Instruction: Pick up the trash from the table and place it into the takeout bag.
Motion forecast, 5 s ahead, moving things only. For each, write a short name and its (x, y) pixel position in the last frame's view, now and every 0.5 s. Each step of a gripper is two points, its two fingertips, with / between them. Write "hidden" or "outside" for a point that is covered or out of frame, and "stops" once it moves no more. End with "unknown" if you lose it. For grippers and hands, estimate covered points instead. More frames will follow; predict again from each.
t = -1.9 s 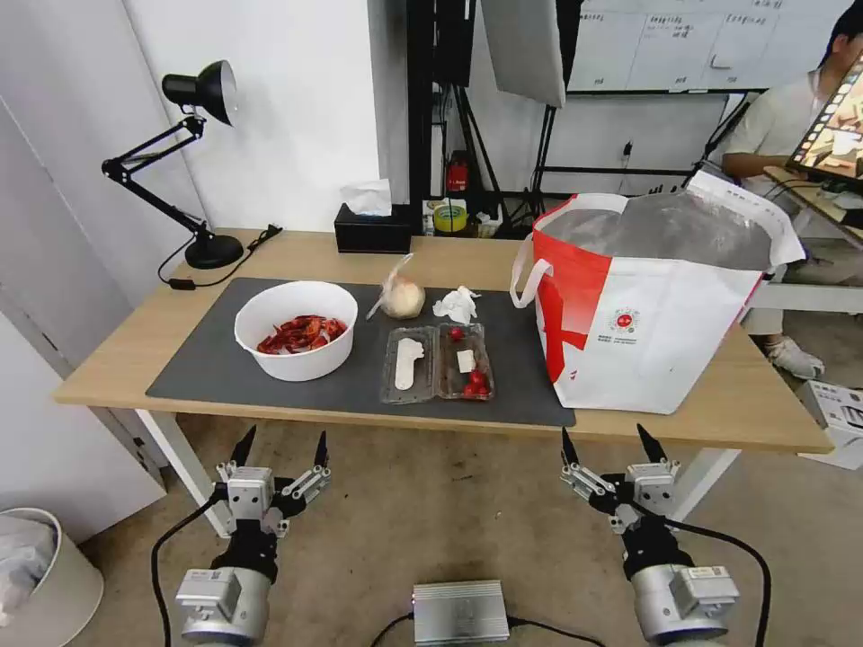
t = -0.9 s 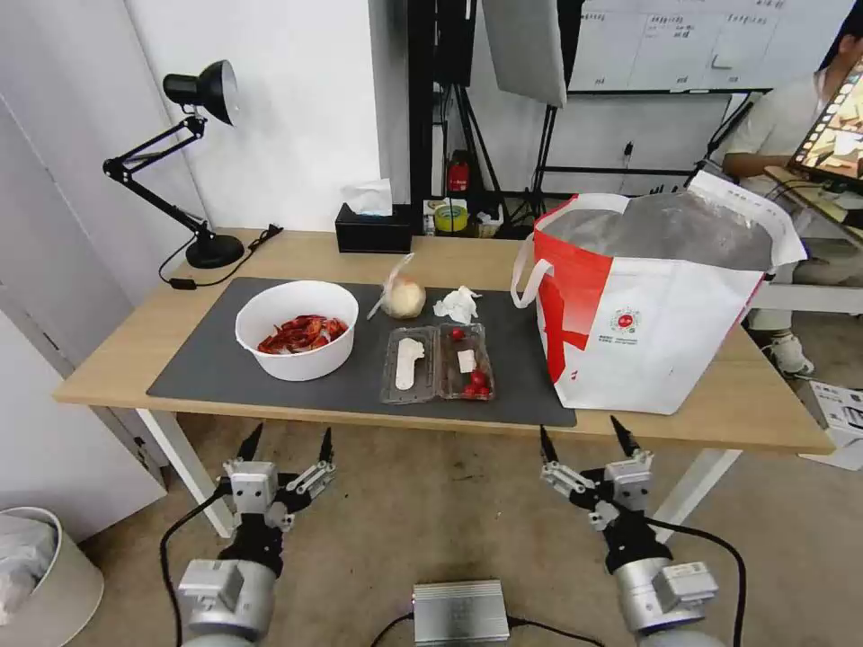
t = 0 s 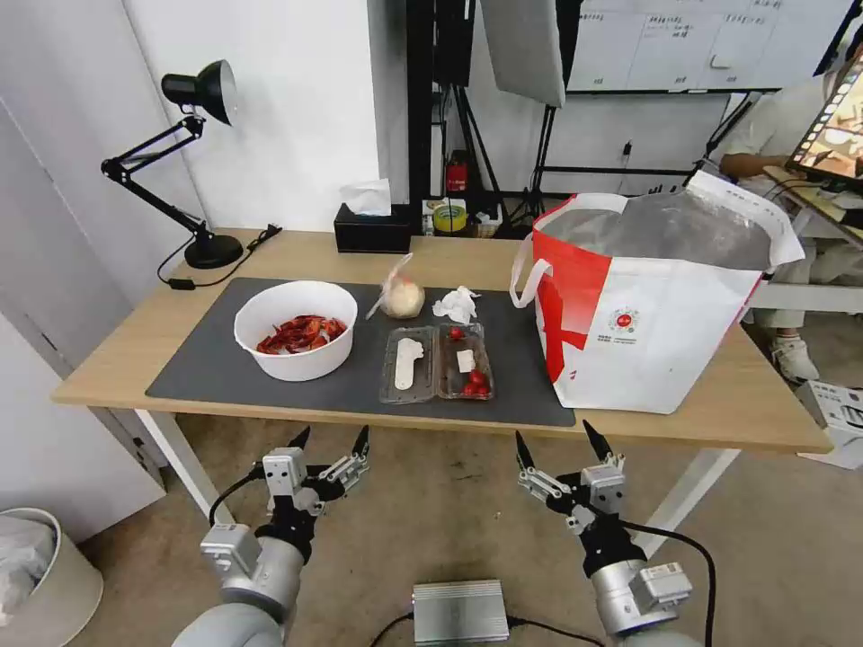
robot's left gripper: (306, 432)/(367, 429) (330, 440)/(375, 417) (361, 443)/(390, 408) (364, 440)/(385, 398) (377, 423)/(395, 380) (400, 415)/(418, 372) (408, 415)/(427, 373) (414, 410)/(435, 369) (416, 405)/(437, 364) (412, 402)/(432, 360) (407, 394)/(425, 352)
robot's right gripper: (586, 428)/(519, 438) (586, 418)/(519, 428) (584, 418)/(518, 429) (569, 419)/(505, 430) (574, 419)/(508, 431) (582, 418)/(515, 429) (605, 411)/(536, 422) (606, 414)/(538, 423) (607, 415)/(539, 424) (602, 419)/(535, 428) (594, 421)/(528, 430)

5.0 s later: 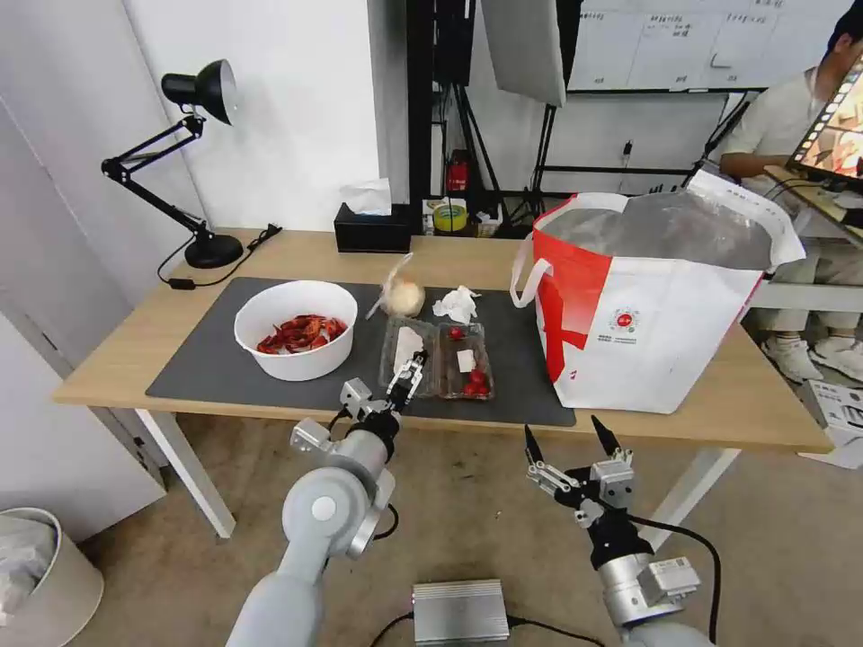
clear plastic clamshell box with tomatoes: (437, 360) (442, 357) (447, 355) (456, 354) (462, 357) stops
robot's left gripper: (407, 394)/(425, 352) (404, 380)/(422, 338) (410, 375)/(427, 333) (423, 371)/(440, 329) (448, 372)/(467, 332) (457, 368)/(485, 337) (483, 344)/(504, 344) (487, 357)/(488, 357) (480, 365)/(481, 365) (480, 372)/(480, 372) (477, 371)/(477, 371)
robot's right gripper: (594, 421)/(528, 430) (591, 421)/(525, 430) (592, 421)/(526, 430) (595, 420)/(528, 429) (600, 420)/(532, 428) (608, 418)/(538, 427) (613, 416)/(543, 425) (613, 414)/(544, 421) (604, 404)/(551, 395) (588, 379)/(548, 364) (573, 357)/(537, 334)

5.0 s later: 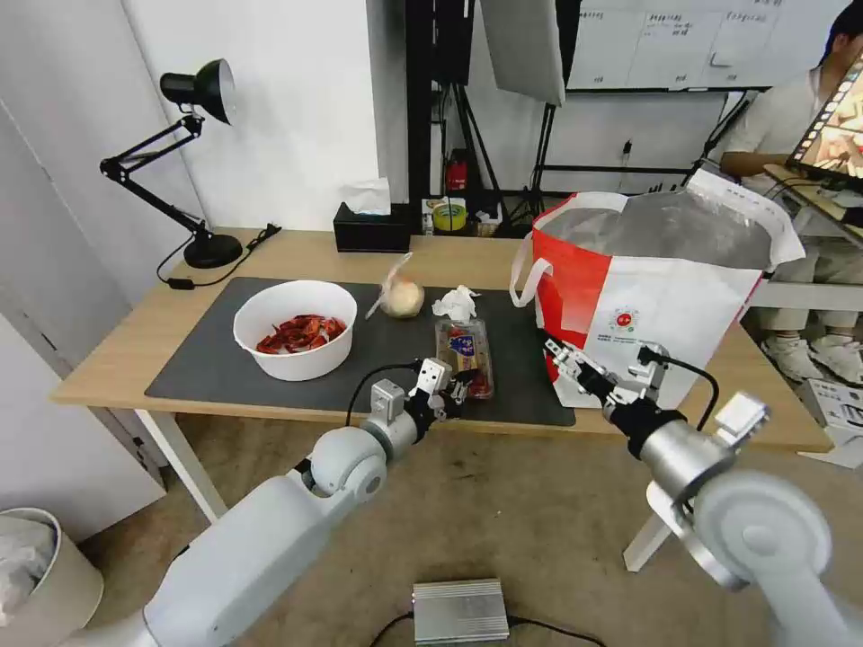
robot's right gripper: (573, 357)/(537, 334) (547, 347)/(511, 322) (521, 347)/(485, 320) (504, 348)/(467, 322) (494, 350)/(456, 325) (482, 355)/(444, 331) (480, 354)/(443, 331) (477, 356)/(440, 333) (473, 360)/(437, 337) (470, 359)/(441, 342) (460, 355)/(452, 350)

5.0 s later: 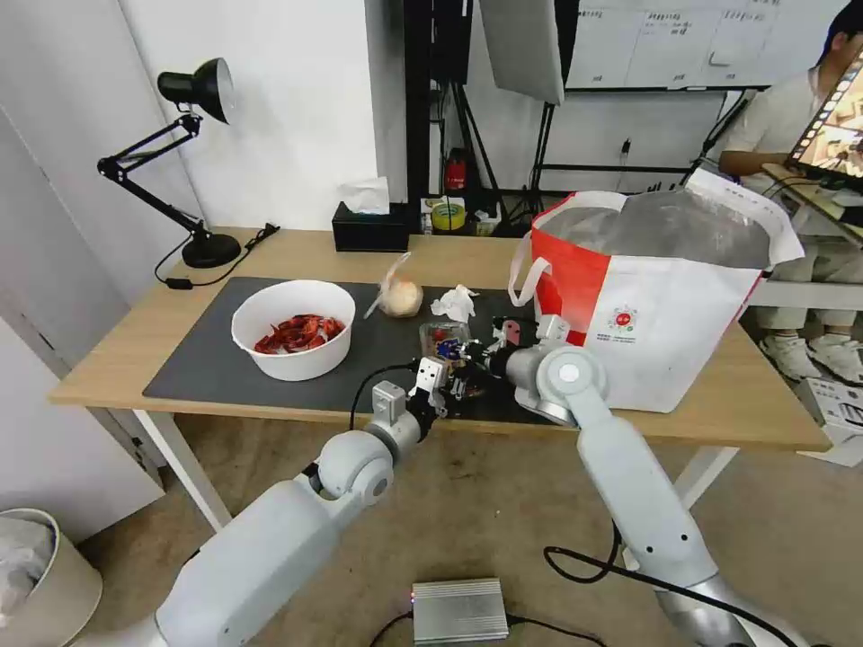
clear plastic clamshell box with tomatoes: (452, 361) (450, 361) (449, 362) (449, 359) (491, 293) (535, 224) (640, 157) (669, 182) (661, 216) hidden hidden
robot's left gripper: (474, 366)/(474, 366) (457, 362)/(457, 362) (391, 369)/(391, 369) (373, 380)/(391, 384) (339, 385)/(385, 395) (327, 388)/(381, 398) (336, 393)/(390, 402) (342, 394)/(395, 404) (348, 396)/(401, 406) stops
robot's right gripper: (460, 355)/(452, 350) (457, 352)/(457, 352) (455, 353)/(455, 352) (456, 342)/(455, 342) (462, 306)/(461, 306) (544, 196)/(543, 196) (669, 120)/(669, 120) (693, 166)/(692, 166) (673, 197)/(672, 196) (695, 213)/(667, 195) (694, 207)/(649, 180)

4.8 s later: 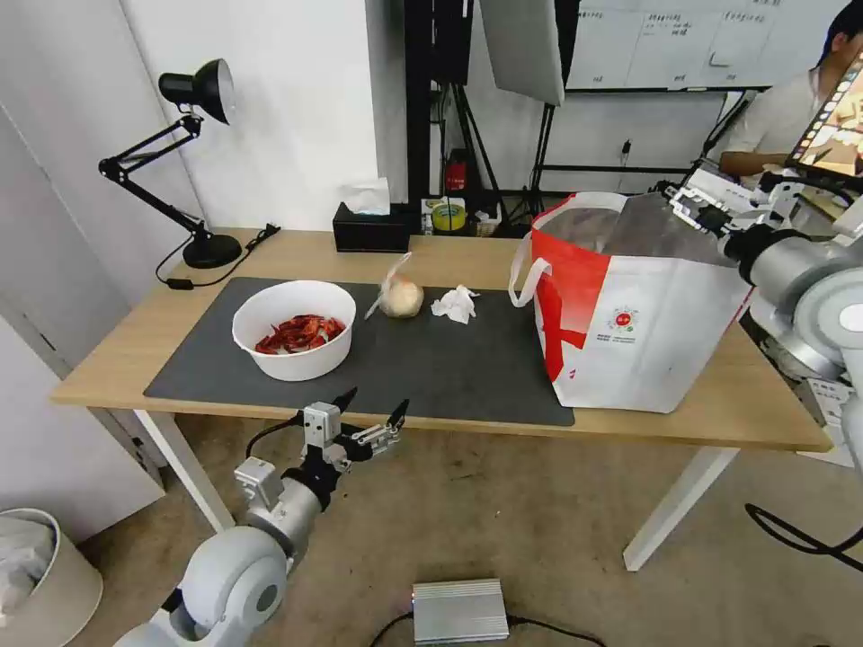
robot's left gripper: (353, 392)/(407, 403) (346, 392)/(399, 402) (301, 378)/(356, 392) (287, 390)/(341, 402) (282, 399)/(336, 411) (285, 399)/(338, 411) (293, 396)/(346, 409) (306, 398)/(358, 410) (294, 396)/(347, 406) stops
robot's right gripper: (703, 210)/(660, 183) (657, 199)/(610, 186) (595, 288)/(544, 315) (596, 367)/(545, 393) (588, 394)/(537, 416) (575, 395)/(525, 415) (560, 386)/(511, 404) (509, 326)/(462, 337) (477, 307)/(429, 313) (480, 289)/(432, 293) (476, 283)/(430, 287)

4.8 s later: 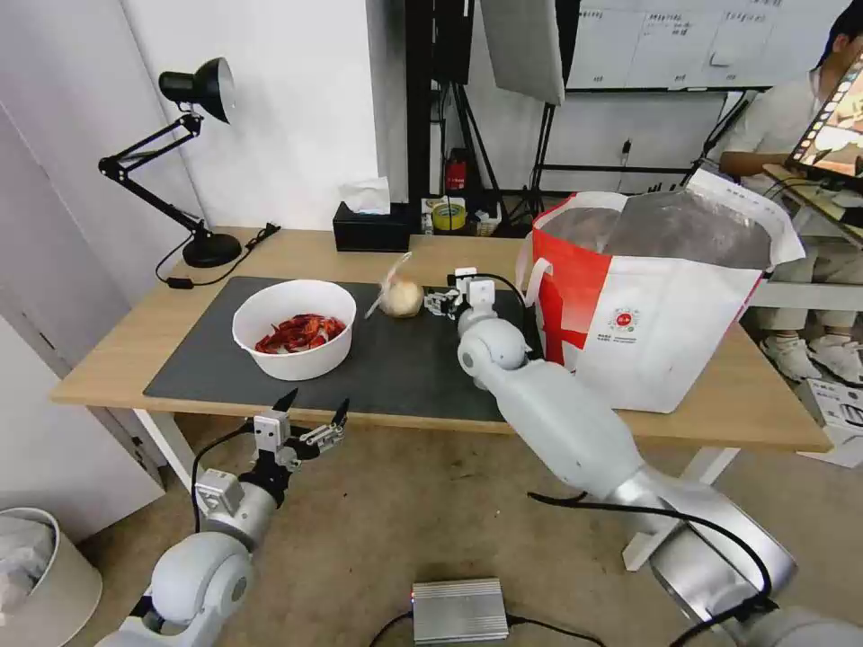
crumpled white tissue: (456, 305) hidden hidden hidden hidden hidden hidden (454, 302) (458, 306) (498, 263) (589, 178)
robot's right gripper: (478, 286)/(431, 290) (474, 284)/(429, 287) (474, 292)/(430, 294) (474, 300)/(430, 300) (478, 303)/(435, 302) (464, 309)/(442, 308) (456, 307)/(455, 307) (456, 303)/(456, 303) (450, 323)/(450, 323) (494, 289)/(494, 289) (584, 197)/(583, 197)

